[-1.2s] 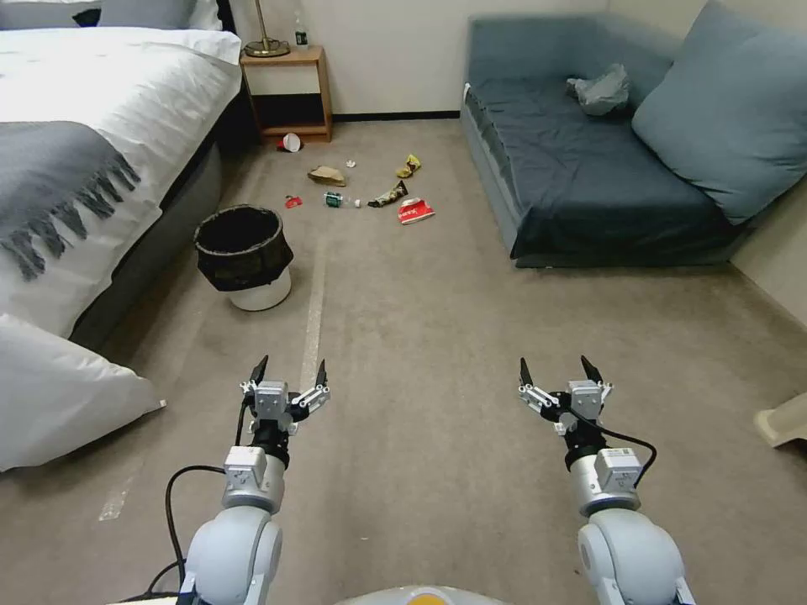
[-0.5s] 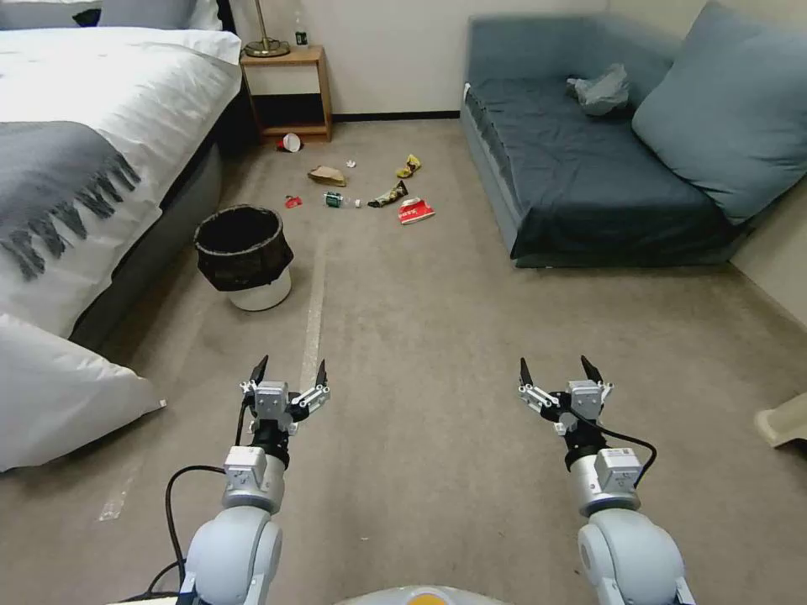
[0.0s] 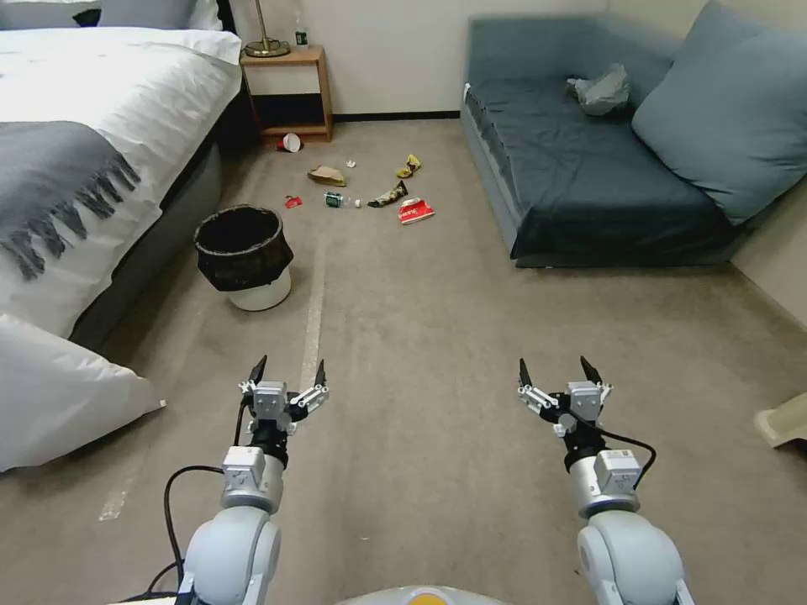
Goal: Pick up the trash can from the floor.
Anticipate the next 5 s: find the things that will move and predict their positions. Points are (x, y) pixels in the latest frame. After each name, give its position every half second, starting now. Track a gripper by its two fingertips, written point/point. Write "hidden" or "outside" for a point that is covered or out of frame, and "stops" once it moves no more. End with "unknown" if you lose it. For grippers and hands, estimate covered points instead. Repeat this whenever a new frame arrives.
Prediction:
white trash can with black liner: (247, 257) (259, 255) (270, 252) (281, 250) (311, 245) (340, 239) (337, 252) (330, 272) (325, 294) (318, 323) (311, 354)
robot's left gripper: (267, 355)/(323, 357) (156, 352)/(225, 344) (163, 355)/(231, 348) (162, 356)/(230, 349) (161, 356)/(229, 348) (158, 356)/(227, 348) (153, 358)/(223, 349) stops
robot's right gripper: (581, 357)/(522, 359) (554, 353)/(492, 363) (555, 352)/(493, 361) (554, 352)/(492, 361) (556, 344)/(493, 353) (549, 346)/(488, 358) (549, 348)/(487, 360) (547, 347)/(486, 360) stops

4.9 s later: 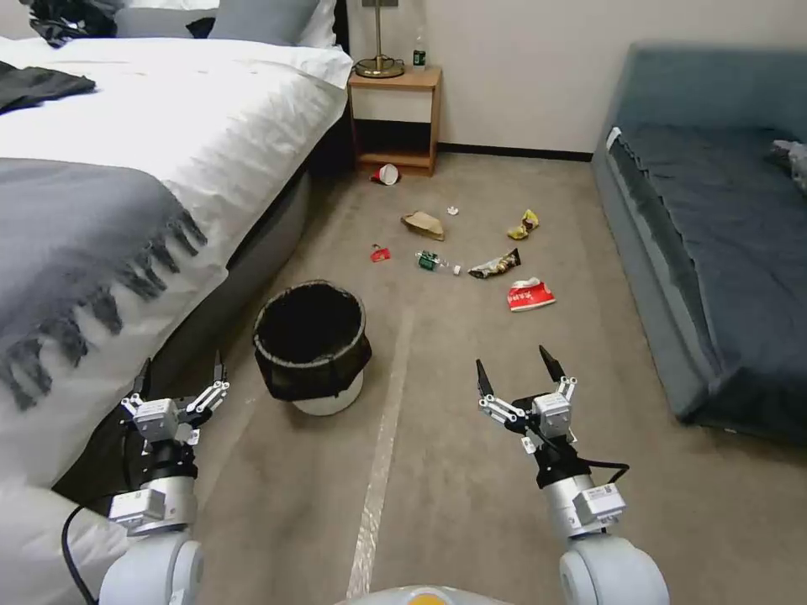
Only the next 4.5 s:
white trash can with black liner: (313, 347) (304, 383) (304, 383) (304, 383) (303, 383) (301, 384) (298, 384) (290, 367) (304, 368) (305, 366)
robot's left gripper: (148, 357)/(218, 347) (155, 355)/(222, 341) (174, 370)/(226, 341) (215, 380)/(258, 350) (223, 398)/(261, 368) (241, 393)/(258, 378) (244, 388)/(246, 387) (231, 367)/(233, 366) (239, 357)/(241, 356) (240, 355)/(243, 355)

